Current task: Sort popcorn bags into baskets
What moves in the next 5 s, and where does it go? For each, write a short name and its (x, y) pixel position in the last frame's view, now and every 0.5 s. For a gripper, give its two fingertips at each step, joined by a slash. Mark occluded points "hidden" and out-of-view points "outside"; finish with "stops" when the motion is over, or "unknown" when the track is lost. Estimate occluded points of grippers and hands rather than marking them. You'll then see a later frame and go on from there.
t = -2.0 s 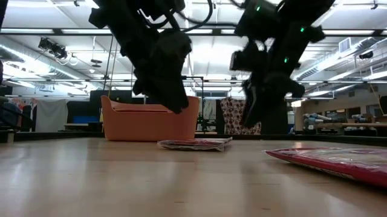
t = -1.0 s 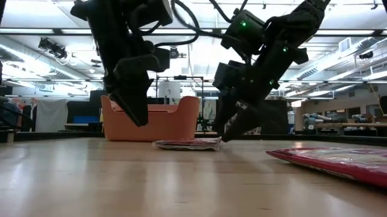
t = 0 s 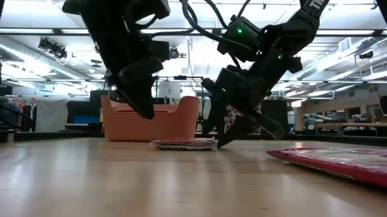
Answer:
red popcorn bag: (184, 144) (181, 144) (180, 140) (182, 135) (188, 112) (197, 75) (198, 67) (185, 61) (173, 55) (161, 71) (149, 93)
robot's left gripper: (147, 117)/(153, 119) (145, 138)/(151, 142) (150, 142)/(157, 144) (150, 144)/(156, 146) (159, 89)/(162, 84) (169, 65)/(174, 59) (174, 60)/(175, 57) (162, 52)/(162, 51) (153, 44)/(154, 44) (147, 69)/(147, 69) (134, 92)/(135, 92)
robot's right gripper: (217, 147)/(204, 136) (213, 147)/(200, 135) (198, 135)/(187, 122) (198, 134)/(194, 130) (209, 105)/(208, 104) (204, 64)/(203, 65) (201, 47)/(201, 49) (203, 16)/(203, 21) (212, 15)/(213, 20) (216, 24)/(217, 29) (216, 24)/(217, 29)

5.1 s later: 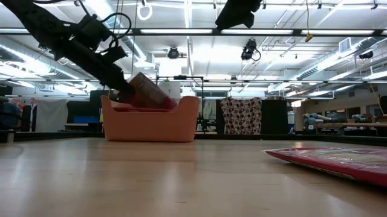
red popcorn bag: (147, 97) (144, 98) (141, 103) (141, 109) stops
red popcorn bag: (346, 163) (346, 163) (346, 163) (346, 163) (346, 163) (346, 163) (280, 158) (191, 150) stops
robot's left gripper: (134, 92)/(135, 92) (133, 82)/(136, 83) (119, 72)/(124, 71) (134, 53)/(137, 43) (134, 39)/(137, 24) (117, 20)/outside (114, 15)/outside (132, 29)/(137, 16) (132, 75)/(134, 67) (154, 117)/(146, 117) (155, 129)/(139, 139)
robot's right gripper: (216, 24)/(217, 29) (216, 24)/(217, 29) (220, 22)/(220, 28) (245, 22)/(239, 32) (294, 52)/(278, 63) outside/(370, 135) (310, 155)/(293, 154) (175, 95)/(176, 97) (235, 90)/(229, 92) (278, 66)/(273, 69) (284, 32)/(280, 37)

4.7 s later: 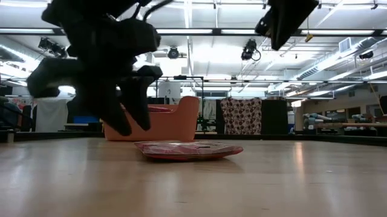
red popcorn bag: (189, 150) (189, 150) (186, 150) (178, 131) (157, 127) (114, 147) (114, 147) (114, 147) (127, 147) (140, 147) (143, 147)
robot's left gripper: (149, 128)/(133, 134) (149, 138)/(133, 147) (149, 145)/(136, 153) (143, 145)/(142, 146) (134, 87)/(134, 87) (143, 52)/(143, 52) (117, 104)/(111, 100) (72, 131)/(59, 130) (60, 147)/(53, 145) (98, 140)/(97, 135) (140, 121)/(141, 120)
robot's right gripper: (281, 46)/(276, 50) (287, 30)/(283, 35) (281, 26)/(278, 31) (274, 15)/(271, 22) (233, 12)/(232, 16) (226, 23)/(226, 26) (220, 23)/(221, 27) (222, 46)/(220, 51) (198, 64)/(195, 67) (185, 120)/(176, 116) (166, 128)/(160, 119)

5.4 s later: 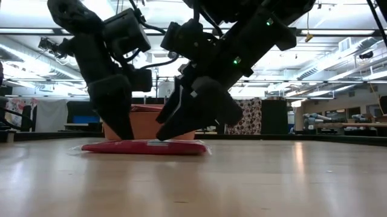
red popcorn bag: (145, 147) (150, 148) (156, 148) (155, 145) (161, 129) (186, 89) (194, 60) (182, 52) (170, 44) (164, 61) (159, 84)
robot's left gripper: (130, 145)/(131, 144) (130, 147)/(132, 145) (124, 148)/(124, 146) (123, 148)/(123, 145) (122, 120)/(119, 111) (148, 66)/(141, 49) (160, 65)/(157, 56) (162, 53)/(162, 52) (152, 40)/(152, 39) (149, 67)/(150, 66) (145, 100)/(149, 97)
robot's right gripper: (161, 137)/(161, 122) (175, 154)/(169, 136) (183, 151)/(177, 129) (178, 147)/(173, 133) (179, 124)/(179, 123) (207, 78)/(207, 78) (209, 45)/(209, 46) (206, 33)/(206, 36) (219, 20)/(220, 29) (226, 13)/(227, 22) (227, 13)/(226, 21)

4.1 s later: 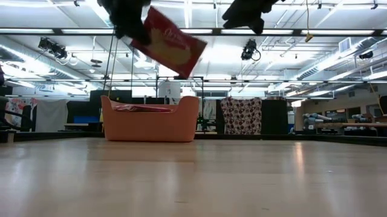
red popcorn bag: (168, 43) (163, 66) (158, 89) (154, 107) stops
robot's left gripper: (151, 43)/(151, 43) (149, 77)/(150, 76) (141, 101)/(147, 97) (149, 64)/(156, 57) (140, 53)/(144, 45) (129, 40)/(132, 30) (113, 34)/(115, 22) (101, 36)/(102, 23) (96, 35)/(96, 22) (104, 51)/(104, 38) (107, 66)/(107, 52)
robot's right gripper: (223, 18)/(224, 27) (226, 13)/(226, 22) (227, 12)/(226, 21) (239, 26)/(239, 33) (242, 29)/(242, 36) (244, 8)/(243, 15) (258, 22)/(258, 29) (282, 23)/(281, 31) (300, 21)/(298, 29) (299, 34)/(297, 41) (294, 54)/(294, 61)

